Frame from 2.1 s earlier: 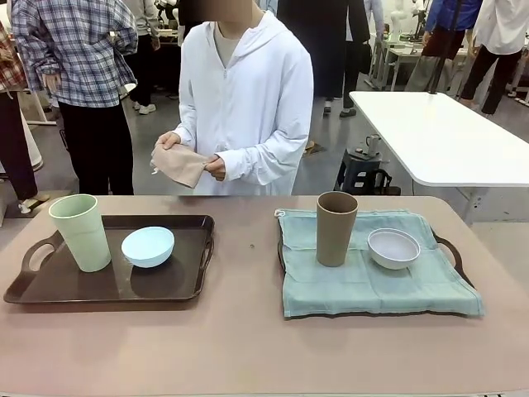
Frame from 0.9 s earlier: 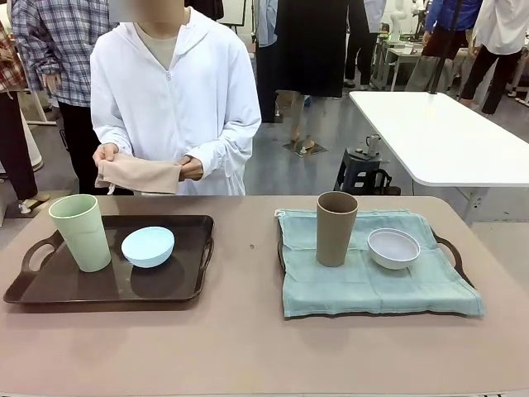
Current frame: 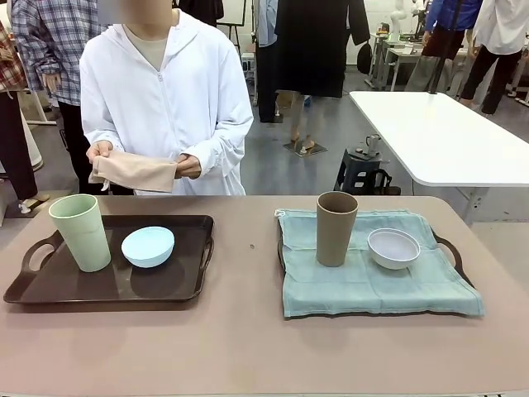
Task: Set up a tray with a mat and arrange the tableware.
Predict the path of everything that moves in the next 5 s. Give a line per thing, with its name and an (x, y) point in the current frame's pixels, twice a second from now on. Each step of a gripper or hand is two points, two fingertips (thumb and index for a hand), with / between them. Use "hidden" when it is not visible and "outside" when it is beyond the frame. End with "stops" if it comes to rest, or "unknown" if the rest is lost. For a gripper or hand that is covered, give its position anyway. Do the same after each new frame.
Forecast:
beige cloth mat: (133, 171) (132, 170) (147, 166) (156, 159) (175, 159) (182, 161) (168, 161) (170, 162) (176, 162) (179, 162) (170, 157)
hand on the left: (105, 156)/(96, 160) (103, 155)/(94, 158) (120, 149)/(110, 151) (134, 130)/(126, 133) (156, 122)/(152, 128) (174, 122)/(171, 127) (173, 120)/(167, 124) (156, 121)/(149, 124) (136, 124)/(127, 126) (118, 123)/(109, 124) (115, 110)/(105, 112)
hand on the right: (177, 160)/(176, 167) (175, 158)/(174, 165) (188, 157)/(188, 164) (193, 157)/(190, 162) (175, 129)/(170, 137) (180, 126)/(181, 137) (175, 123)/(172, 131) (191, 124)/(189, 132) (214, 126)/(212, 135) (232, 131)/(231, 140) (233, 145)/(234, 153)
robot's left gripper: outside outside outside outside outside outside outside outside outside outside outside/(2, 152)
robot's right gripper: outside outside outside outside outside (512, 175)/(479, 135) (416, 194)/(368, 169) (435, 184)/(387, 156) (381, 177)/(332, 156) (300, 175)/(250, 165) (289, 182)/(239, 173)

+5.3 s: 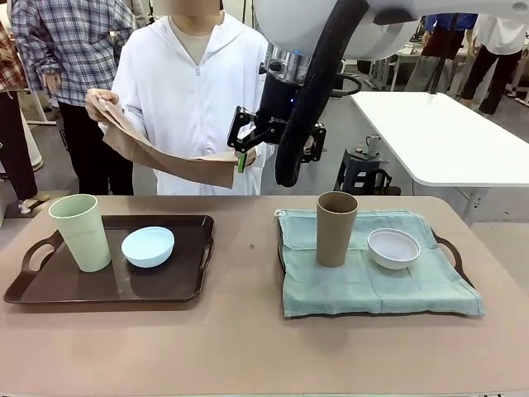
beige cloth mat: (165, 155) (147, 151) (160, 144) (165, 145) (171, 149) (169, 156) (169, 156) (169, 155) (169, 154) (172, 154) (173, 155)
hand on the left: (113, 102)/(103, 104) (120, 74)/(117, 84) (155, 75)/(152, 85) (155, 85)/(150, 93) (152, 98)/(148, 104) (155, 112)/(153, 118) (154, 111)/(152, 118) (156, 104)/(155, 112) (155, 98)/(155, 107) (156, 103)/(155, 111) (155, 105)/(153, 113)
hand on the right: (234, 154)/(236, 161) (213, 169)/(219, 175) (169, 110)/(164, 122) (173, 107)/(169, 118) (176, 108)/(172, 117) (174, 113)/(169, 122) (174, 113)/(169, 122) (174, 110)/(170, 118) (174, 108)/(170, 116) (181, 112)/(178, 119) (184, 114)/(180, 121)
robot's left gripper: outside outside/(13, 158) outside/(30, 174) (10, 199)/(37, 180) (9, 198)/(36, 179) (10, 198)/(37, 179) (9, 198)/(36, 179) (27, 202)/(50, 179) (31, 221)/(55, 200) (44, 226)/(68, 205) (53, 231)/(77, 210)
robot's right gripper: (291, 179)/(241, 170) (278, 192)/(228, 187) (259, 212)/(211, 209) (233, 213)/(188, 208) (221, 221)/(178, 217) (206, 226)/(163, 223) (205, 225)/(163, 222) (207, 235)/(167, 232) (191, 243)/(151, 239) (189, 249)/(150, 246) (189, 250)/(151, 247)

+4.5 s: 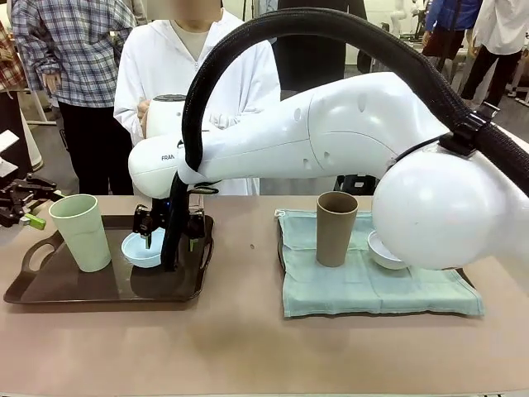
light green cup: (82, 232) (82, 232) (82, 232) (82, 232) (82, 232) (82, 232) (65, 234) stops
light blue bowl: (148, 246) (148, 246) (148, 246) (148, 246) (148, 246) (148, 246) (136, 249) stops
dark brown tray: (112, 259) (112, 259) (112, 259) (112, 259) (112, 259) (112, 259) (84, 262) stops
beige cloth mat: (172, 154) (173, 155) (172, 156) (168, 158) (160, 154) (160, 149) (161, 149) (164, 152) (167, 159) (172, 165) (172, 165)
hand on the left: (156, 103)/(155, 111) (155, 105)/(153, 113) (151, 110)/(145, 116) (139, 116)/(128, 118) (110, 115)/(97, 114) (93, 103)/(79, 107) (91, 97)/(78, 101) (97, 99)/(84, 103) (100, 109)/(88, 113) (117, 121)/(105, 124) (118, 122)/(106, 126)
hand on the right: (181, 112)/(178, 119) (184, 114)/(180, 121) (188, 116)/(185, 124) (198, 120)/(197, 127) (217, 125)/(222, 130) (236, 122)/(239, 127) (241, 112)/(241, 122) (236, 114)/(238, 123) (231, 123)/(235, 128) (223, 133)/(223, 139) (213, 139)/(217, 144)
robot's left gripper: (44, 226)/(68, 205) (53, 231)/(77, 210) (54, 233)/(79, 212) (56, 252)/(82, 231) (64, 258)/(91, 235) (75, 257)/(101, 234) outside/(27, 244) stops
robot's right gripper: (189, 249)/(150, 246) (189, 250)/(151, 247) (190, 251)/(151, 247) (191, 251)/(152, 248) (189, 257)/(151, 254) (186, 257)/(148, 254) (178, 254)/(139, 251) stops

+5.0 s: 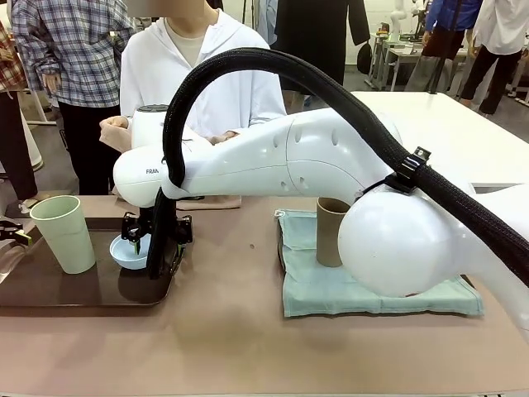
beige cloth mat: (172, 165) (176, 172) (178, 178) (176, 178) (174, 179) (174, 178) (174, 173) (173, 167) (171, 163) (165, 157) (159, 150)
hand on the left: (118, 122)/(106, 126) (127, 136)/(120, 141) (138, 152)/(131, 157) (139, 156)/(132, 161) (140, 157)/(132, 162) (139, 153)/(132, 158) (140, 143)/(134, 148) (137, 127)/(131, 132) (128, 114)/(118, 118) (112, 106)/(105, 111) (93, 99)/(93, 107)
hand on the right: (213, 139)/(217, 144) (209, 143)/(210, 151) (200, 154)/(199, 160) (194, 156)/(193, 163) (188, 157)/(188, 164) (186, 154)/(185, 160) (185, 144)/(185, 151) (188, 131)/(188, 138) (195, 124)/(200, 131) (206, 116)/(211, 124) (218, 107)/(221, 117)
robot's left gripper: outside/(29, 243) outside/(29, 243) outside/(29, 243) outside/(29, 243) outside/(29, 243) outside/(21, 229) outside/(14, 213) outside/(7, 181) outside/(12, 189) stops

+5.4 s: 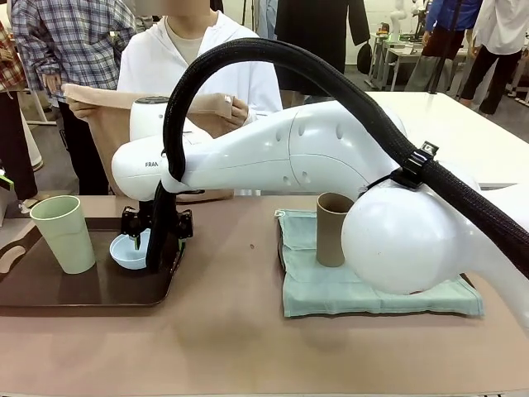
light green cup: (65, 234) (65, 234) (65, 234) (65, 234) (65, 234) (65, 234) (71, 233) (71, 233) (69, 234) (65, 233) (53, 225)
light blue bowl: (136, 249) (136, 249) (136, 249) (136, 249) (136, 249) (136, 249) (136, 249) (136, 249) (136, 249) (136, 247) (135, 236)
hand on the right: (227, 99)/(229, 111) (227, 96)/(227, 108) (226, 98)/(226, 110) (226, 98)/(226, 109) (226, 97)/(226, 108) (226, 97)/(226, 107) (226, 97)/(226, 107) (225, 96)/(225, 106) (225, 95)/(225, 105) stops
robot's left gripper: outside/(11, 189) outside/(24, 199) (13, 226)/(40, 204) (25, 229)/(52, 208) (35, 238)/(60, 216) (45, 243)/(72, 221) (55, 245)/(81, 223) (56, 246)/(82, 225) (66, 260)/(92, 238) (67, 264)/(92, 241) (68, 262)/(89, 243)
robot's right gripper: (178, 248)/(139, 246) (178, 248)/(139, 245) (177, 247)/(137, 245) (172, 248)/(133, 246) (167, 245)/(127, 243) (167, 246)/(128, 245) (168, 246)/(129, 245) (169, 247)/(131, 246) (172, 248)/(134, 246) (165, 251)/(138, 250) (155, 249)/(147, 249)

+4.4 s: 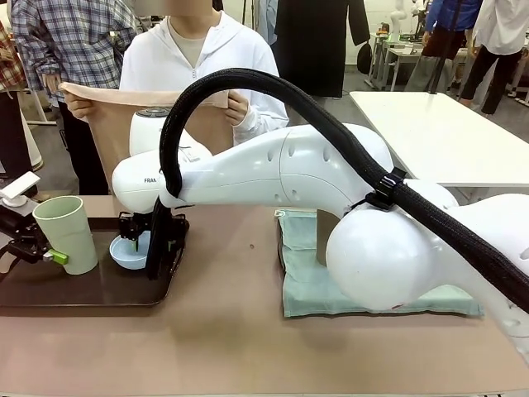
light green cup: (68, 235) (56, 227) (44, 219) (31, 211) hidden hidden hidden hidden (16, 172) (14, 178) (13, 178)
light blue bowl: (136, 249) (135, 238) (134, 228) (133, 218) (140, 206) (147, 194) stops
beige cloth mat: (154, 142) (153, 141) (153, 139) (152, 137) (146, 132) (141, 127) (118, 177) (97, 225) (84, 244) (83, 247) (82, 262)
hand on the left: (72, 90)/(85, 103) (71, 88)/(84, 100) (70, 86)/(82, 98) (69, 84)/(81, 95) (60, 74)/(73, 86) (50, 65)/(65, 77) (26, 145)/(29, 152) (4, 221)/(0, 225) (0, 251)/(0, 258) (0, 255)/(0, 263) (0, 268)/(0, 276)
hand on the right: (225, 94)/(225, 104) (225, 91)/(225, 101) (225, 88)/(224, 99) (225, 85)/(224, 96) (219, 81)/(218, 91) (214, 76)/(212, 87) (198, 159)/(197, 168) (181, 232)/(182, 239) (169, 249)/(169, 259) (166, 253)/(165, 262) (162, 268)/(164, 278)
robot's left gripper: (69, 264)/(95, 241) (68, 262)/(89, 242) (64, 251)/(86, 231) (32, 240)/(61, 219) outside outside outside outside (19, 199)/(39, 179) (15, 210)/(38, 189) (15, 209)/(37, 188)
robot's right gripper: (167, 251)/(137, 250) (157, 250)/(146, 250) (153, 247)/(150, 247) (161, 223)/(157, 223) (180, 200)/(177, 199) stops

